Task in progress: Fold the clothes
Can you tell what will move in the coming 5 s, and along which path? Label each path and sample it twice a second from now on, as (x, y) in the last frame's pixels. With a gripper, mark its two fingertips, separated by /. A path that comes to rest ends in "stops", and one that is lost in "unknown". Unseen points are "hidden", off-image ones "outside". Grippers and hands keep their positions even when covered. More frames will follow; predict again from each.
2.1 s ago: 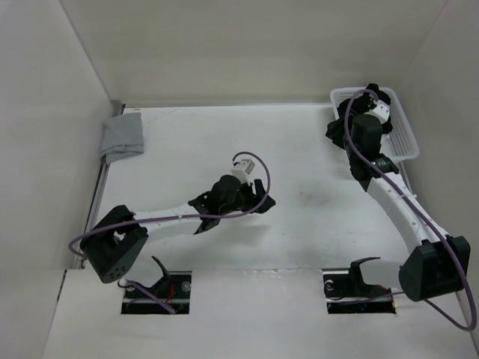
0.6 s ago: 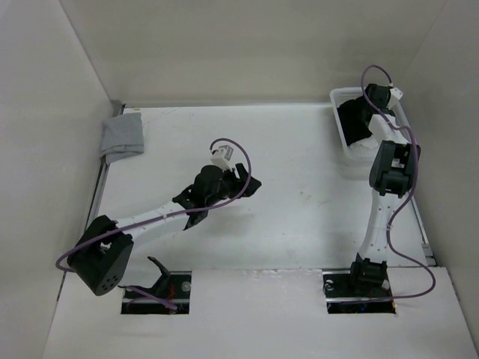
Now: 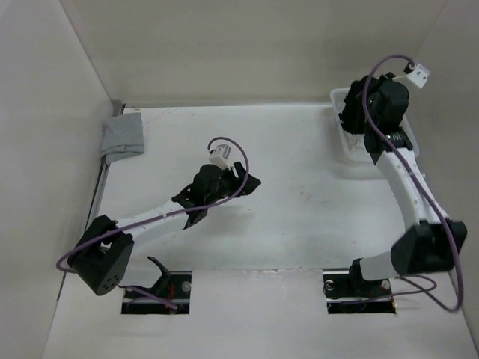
black tank top: (362, 108) (291, 160) (245, 203) (243, 205) (243, 205) (243, 205) (243, 205) (243, 205) (243, 205) (242, 205) (231, 200)
robot's left gripper: (247, 181)/(259, 180) (196, 174)/(205, 166) (190, 182)/(199, 175) (236, 196)/(245, 197) (249, 201)/(258, 203) (248, 210)/(254, 212) (248, 210)/(253, 212) (251, 212)/(256, 214) (249, 216)/(252, 217) (243, 205)/(246, 205) (199, 183)/(201, 183)
robot's right gripper: (371, 81)/(371, 81) (333, 59)/(333, 59) (257, 147)/(266, 150) (268, 194)/(270, 194) (290, 208)/(292, 209) (292, 207)/(295, 208) (288, 211)/(293, 212) (286, 213)/(291, 215) (282, 217)/(288, 218) (272, 230)/(279, 231) (263, 229)/(263, 229)

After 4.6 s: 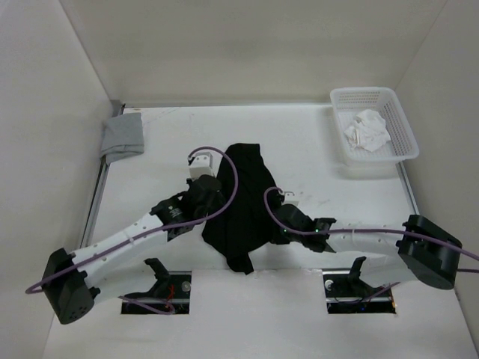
black tank top: (242, 205) (228, 198) (219, 202) (217, 202) (232, 177) (238, 168) stops
robot's left gripper: (213, 188)/(216, 188) (182, 153)/(184, 152) (162, 152)/(164, 151) (168, 155)/(169, 154) (171, 164)/(173, 163) (185, 193)/(186, 192) (188, 190)/(189, 189) (185, 189)/(187, 188) stops
robot's right gripper: (266, 236)/(266, 236) (284, 173)/(284, 173) (260, 222)/(266, 220) (255, 233)/(267, 233) (268, 156)/(270, 157) (262, 184)/(262, 184) (271, 206)/(276, 206) (274, 200)/(279, 199) (272, 201)/(276, 200) (266, 202)/(271, 200) (270, 199)/(274, 198)

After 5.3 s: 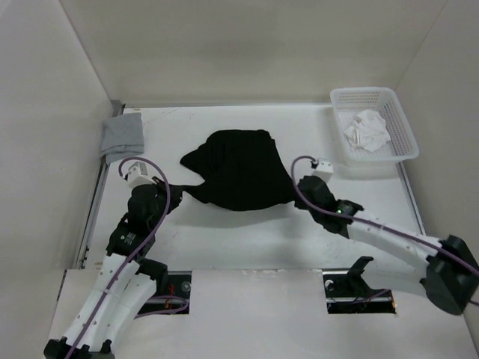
black tank top: (240, 171) (240, 176) (239, 178) (240, 179) (237, 172) (216, 178) (227, 166) (249, 52) (251, 143) (244, 178) (239, 203)
robot's left gripper: (179, 187)/(181, 186) (177, 188)/(178, 187) (179, 192)/(180, 190) (179, 192)/(180, 190) (133, 142)/(134, 141) (103, 95)/(104, 93) (159, 73)/(161, 71) (122, 10)/(124, 8) (180, 160)/(182, 159) (170, 197)/(171, 196) (153, 201)/(155, 199)
robot's right gripper: (297, 193)/(297, 193) (298, 217)/(303, 218) (285, 214)/(290, 216) (286, 213)/(286, 213) (306, 163)/(306, 163) (339, 103)/(339, 103) (268, 67)/(268, 67) (328, 11)/(328, 11) (294, 192)/(294, 192) (289, 261)/(289, 261) (291, 259)/(291, 259)

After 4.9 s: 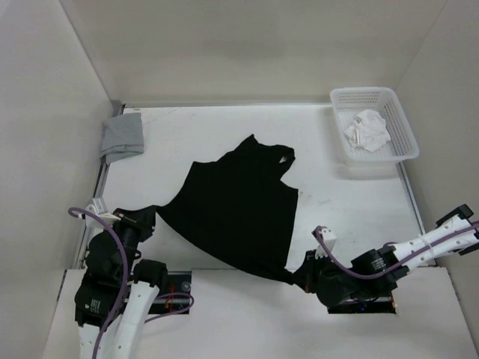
black tank top: (238, 206) (243, 187) (248, 167) stops
robot's left gripper: (152, 206)/(153, 205) (176, 164)/(178, 162) (203, 109)/(204, 108) (201, 113)/(203, 111) (200, 110)/(207, 106) (210, 123)/(220, 122) (212, 121)/(217, 120) (216, 123)/(217, 123) (209, 90)/(211, 89) (218, 124)/(226, 124) (212, 123)/(220, 122)
robot's right gripper: (289, 276)/(289, 276) (315, 198)/(315, 198) (307, 149)/(307, 149) (306, 144)/(306, 144) (307, 143)/(310, 144) (305, 146)/(310, 149) (308, 149)/(308, 149) (310, 146)/(310, 146) (312, 135)/(312, 135) (311, 141)/(311, 141) (309, 145)/(309, 145)

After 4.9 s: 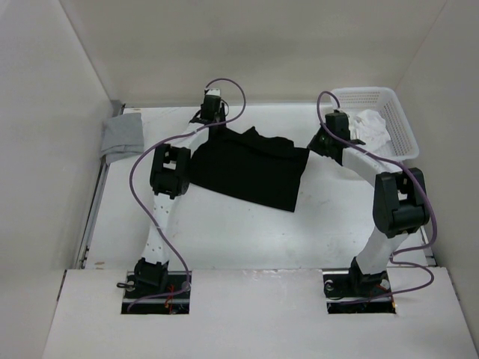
black tank top: (249, 168) (249, 168) (249, 168) (245, 154) (247, 156) (247, 156) (247, 156) (247, 156) (245, 156) (239, 161) (227, 184)
robot's left gripper: (213, 123)/(222, 123) (212, 124)/(218, 123) (214, 124)/(216, 124) (206, 89)/(208, 89) (207, 115)/(214, 113) (177, 138)/(186, 134) (178, 163)/(183, 158) (182, 160)/(183, 159) (177, 162)/(178, 160) (171, 154)/(172, 153) (111, 121)/(112, 120)
robot's right gripper: (309, 146)/(309, 146) (308, 144)/(308, 144) (306, 143)/(306, 143) (309, 129)/(309, 129) (310, 138)/(311, 139) (302, 154)/(302, 154) (292, 199)/(293, 199) (293, 207)/(298, 209) (281, 196)/(284, 198) (288, 184)/(288, 184) (330, 167)/(330, 167)

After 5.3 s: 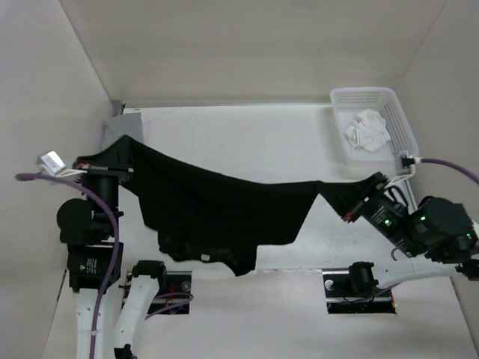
black tank top: (218, 209) (228, 222) (245, 194) (245, 163) (244, 189) (242, 213) (238, 193) (239, 183) stops
robot's left gripper: (125, 135)/(126, 134) (140, 179)/(142, 178) (169, 161)/(171, 160) (133, 137)/(134, 136) (147, 152)/(149, 151) (182, 170)/(183, 168) (179, 149)/(181, 147) (179, 147)/(180, 145) (171, 144)/(176, 136) (181, 141)/(188, 134) (178, 149)/(184, 143)
robot's right gripper: (314, 182)/(314, 182) (295, 214)/(295, 214) (301, 182)/(301, 182) (313, 170)/(313, 170) (312, 174)/(312, 174) (287, 176)/(287, 176) (284, 147)/(284, 147) (286, 141)/(286, 141) (289, 144)/(294, 147) (290, 149)/(298, 154) (289, 137)/(294, 141)

